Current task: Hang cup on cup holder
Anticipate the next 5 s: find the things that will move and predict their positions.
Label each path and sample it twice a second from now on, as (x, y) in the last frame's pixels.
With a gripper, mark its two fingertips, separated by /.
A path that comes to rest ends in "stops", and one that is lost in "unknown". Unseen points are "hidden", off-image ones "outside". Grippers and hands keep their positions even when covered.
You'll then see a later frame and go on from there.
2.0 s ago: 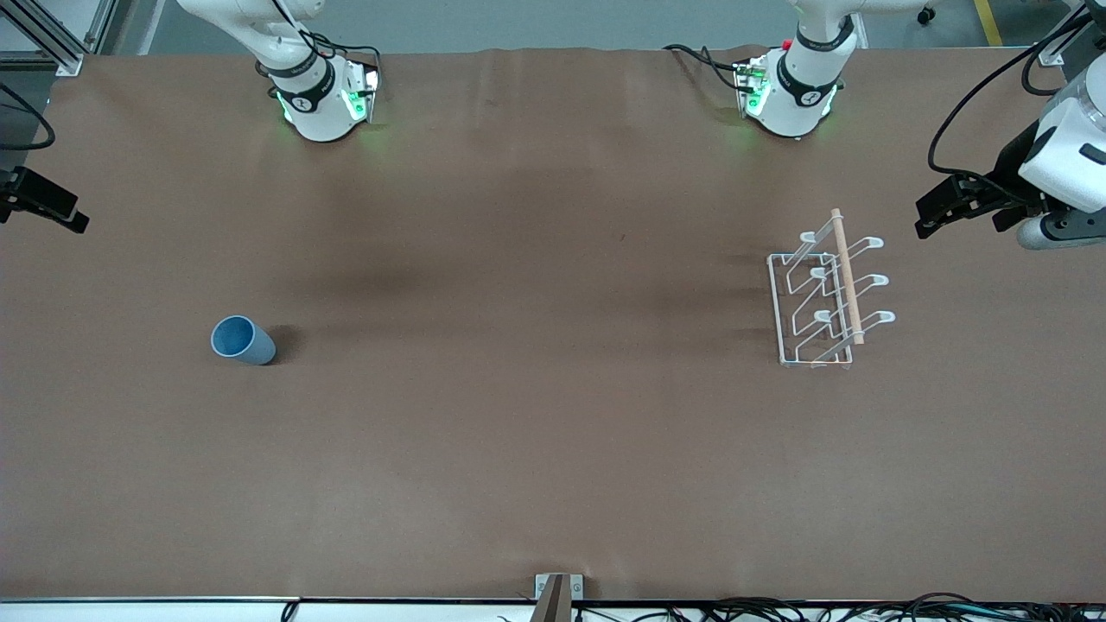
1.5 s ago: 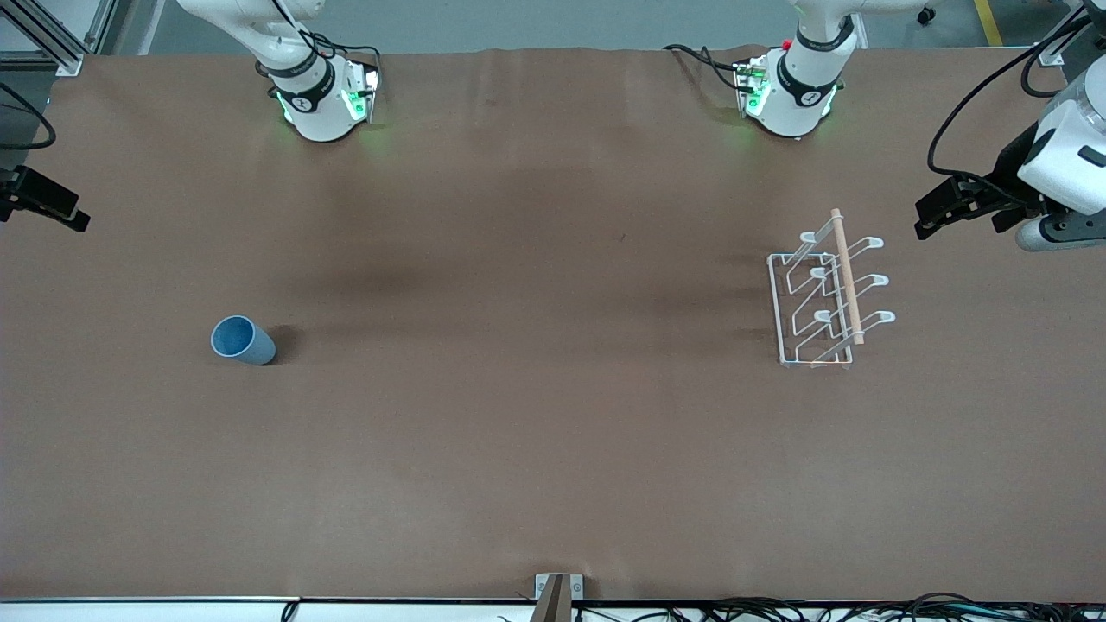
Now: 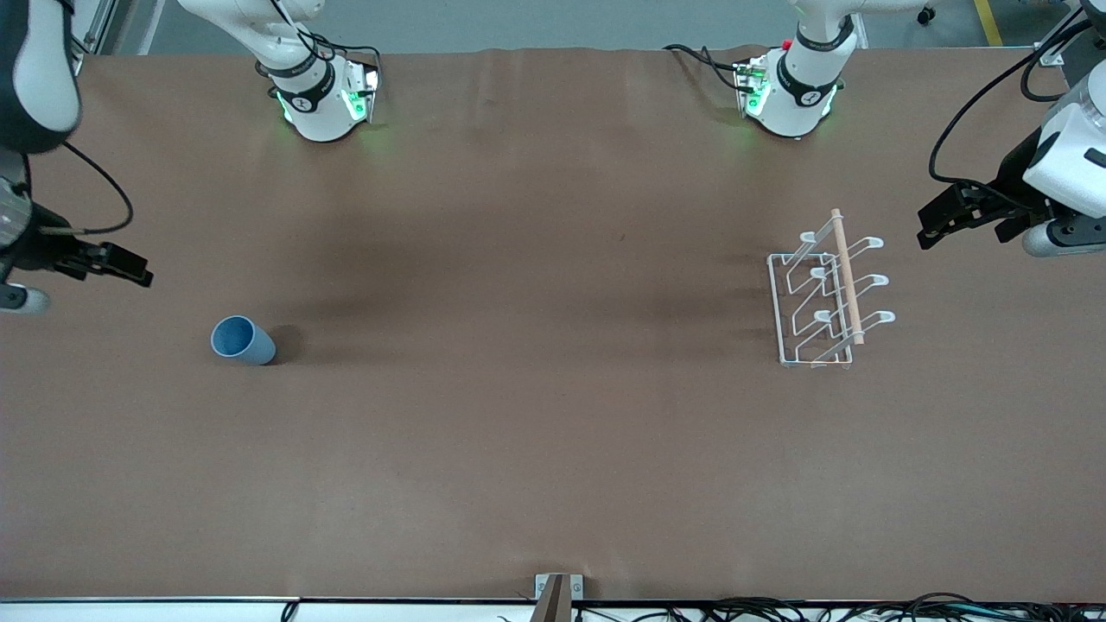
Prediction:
blue cup: (244, 340) (244, 340) (244, 340) (244, 340) (249, 338) (248, 334) (335, 305) (408, 274) (473, 243) (538, 212) (560, 206)
robot's left gripper: (924, 244)/(996, 237) (926, 243)/(998, 236) (925, 241)/(998, 237) (922, 236)/(994, 232) (921, 235)/(993, 233) (920, 235)/(993, 233) (920, 235)/(993, 233) (920, 235)/(992, 233) (920, 235)/(993, 233) (900, 225)/(975, 238) (798, 191)/(857, 233)
robot's right gripper: (85, 272)/(144, 279) (146, 316)/(197, 316) (180, 336)/(226, 336) (205, 340)/(230, 340) (223, 340)/(225, 340) (217, 335)/(219, 335) (306, 308)/(308, 308) (431, 263)/(432, 262) (503, 226)/(504, 225) (528, 216)/(529, 216) (544, 212)/(545, 211)

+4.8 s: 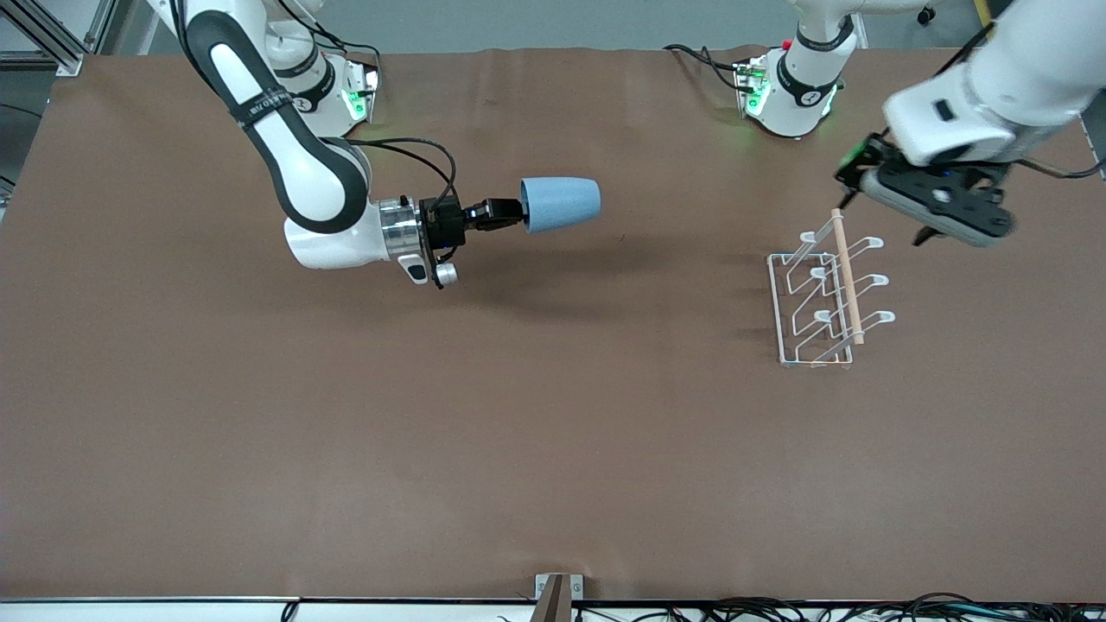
blue cup: (560, 204) (560, 209) (560, 209) (560, 209) (560, 209) (560, 209) (561, 209) (564, 209) (599, 220) (674, 238) (755, 251)
robot's left gripper: (846, 207)/(915, 240) (722, 165)/(768, 215) (616, 148)/(642, 204) (570, 167)/(587, 222) (555, 178)/(569, 231) (554, 181)/(567, 234) (568, 193)/(577, 232) (568, 193)/(577, 231) (593, 206)/(602, 244) (684, 219)/(693, 258) (779, 232)/(787, 272)
robot's right gripper: (543, 208)/(544, 208) (544, 212)/(545, 212) (544, 213)/(545, 212) (545, 213)/(545, 212) (544, 212)/(545, 212) (545, 212)/(545, 211) (546, 210)/(546, 210) (546, 210)/(546, 210) (536, 219)/(540, 213) (465, 260)/(471, 259) (334, 287)/(362, 280)

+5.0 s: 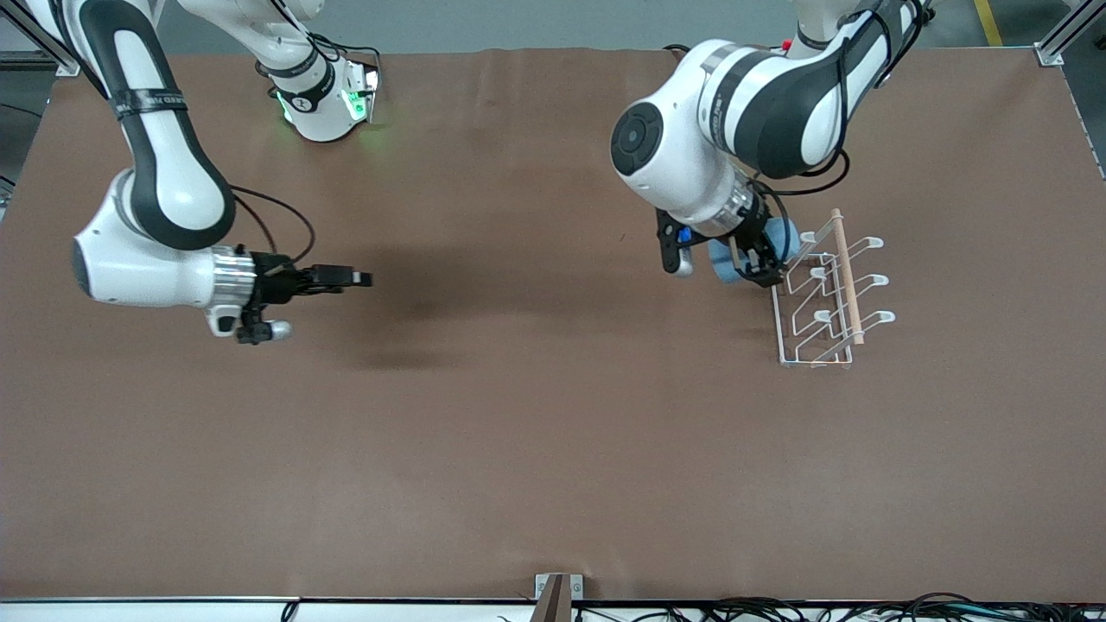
blue cup: (754, 251) (798, 276) (839, 301) (830, 308) (820, 316) (810, 323) stops
robot's left gripper: (776, 231)/(785, 271) (845, 266)/(852, 307) (857, 286)/(859, 326) (872, 286)/(872, 325) (853, 289)/(855, 325) (848, 286)/(857, 330) (860, 271)/(883, 317) (866, 258)/(917, 291) (879, 274)/(953, 280) (939, 240)/(1015, 236) (944, 207)/(1021, 204)
robot's right gripper: (339, 286)/(366, 280) (216, 322)/(261, 316) (126, 311)/(186, 311) (57, 251)/(122, 256) (16, 220)/(84, 230) (11, 219)/(79, 231) stops

